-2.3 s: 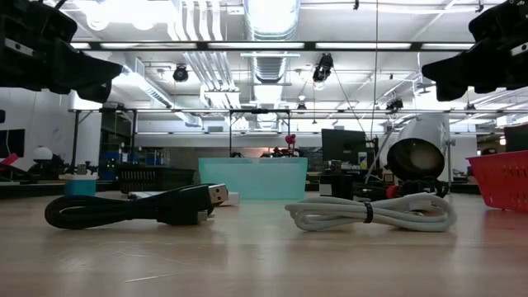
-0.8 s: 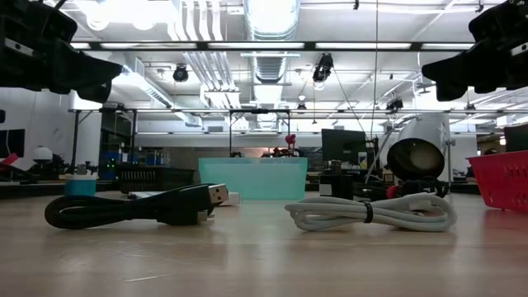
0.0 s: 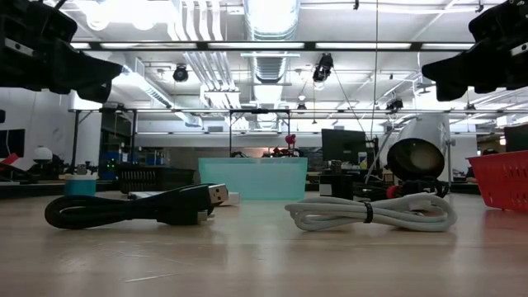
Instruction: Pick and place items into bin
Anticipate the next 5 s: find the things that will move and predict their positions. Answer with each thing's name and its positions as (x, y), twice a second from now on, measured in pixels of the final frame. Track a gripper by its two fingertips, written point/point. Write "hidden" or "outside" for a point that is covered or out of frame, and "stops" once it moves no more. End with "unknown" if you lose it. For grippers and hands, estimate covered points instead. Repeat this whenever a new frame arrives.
robot's left gripper: (118, 78)/(118, 78) (118, 74)/(118, 74) (118, 73)/(118, 73) (120, 70)/(120, 70) (128, 47)/(128, 47) (136, 31)/(136, 31) (144, 42)/(143, 42) (149, 42)/(144, 43) stops
robot's right gripper: (421, 72)/(421, 72) (421, 72)/(421, 72) (420, 66)/(420, 66) (419, 63)/(419, 63) (405, 57)/(405, 57) (396, 55)/(395, 55) (398, 31)/(394, 35) (399, 8)/(395, 16) (396, 17)/(391, 26) (366, 35)/(363, 42) (337, 47)/(335, 53)

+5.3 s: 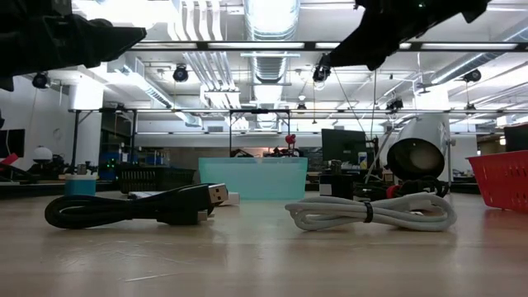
robot's right gripper: (326, 62)/(326, 66) (329, 88)/(329, 89) (343, 114)/(345, 114) (355, 130)/(358, 129) (362, 147)/(365, 145) (367, 155)/(371, 153) (366, 153)/(369, 151) (363, 151)/(367, 151) (373, 164)/(378, 165) (379, 172)/(384, 173) (386, 180)/(390, 180)

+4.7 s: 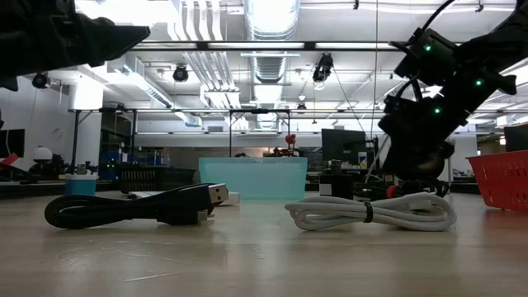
black bundled cable: (381, 198) (381, 198) (381, 198) (381, 198) (381, 198) (381, 198) (381, 197) (363, 177) (344, 158) (327, 141) (315, 136)
robot's right gripper: (383, 176)/(388, 176) (390, 183)/(394, 184) (392, 185)/(397, 186) (389, 197)/(394, 197) (381, 199)/(385, 199) (382, 198)/(384, 198) (382, 197)/(382, 197) (366, 184)/(366, 184) (345, 157)/(345, 157) (338, 153)/(338, 153) (330, 150)/(330, 150)

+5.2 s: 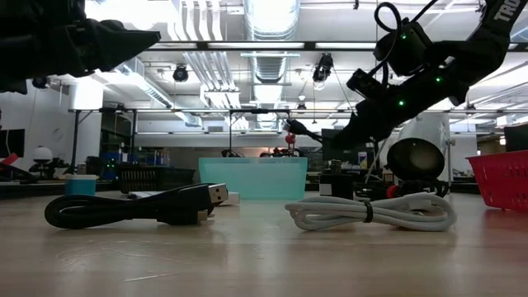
black bundled cable: (310, 134) (304, 131) (305, 123) (320, 83) (368, 34) (407, 10) (392, 11) (351, 16) (320, 37) (297, 69) (273, 101)
robot's right gripper: (325, 147)/(325, 147) (323, 146)/(323, 146) (324, 140)/(324, 140) (338, 115)/(338, 115) (360, 86)/(359, 86) (399, 54)/(399, 54) (394, 58)/(394, 58) (360, 68)/(360, 68) (331, 77)/(331, 77) (311, 94)/(311, 94) (286, 122)/(286, 122)

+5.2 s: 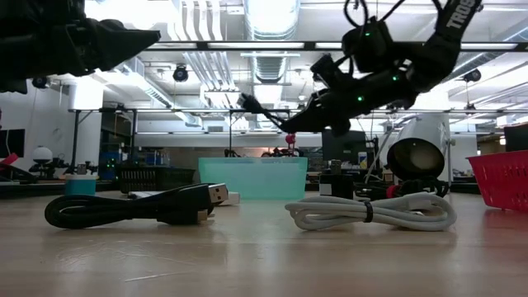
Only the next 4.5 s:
black bundled cable: (264, 114) (259, 125) (259, 125) (252, 117) (251, 119) (258, 128) (260, 127) stops

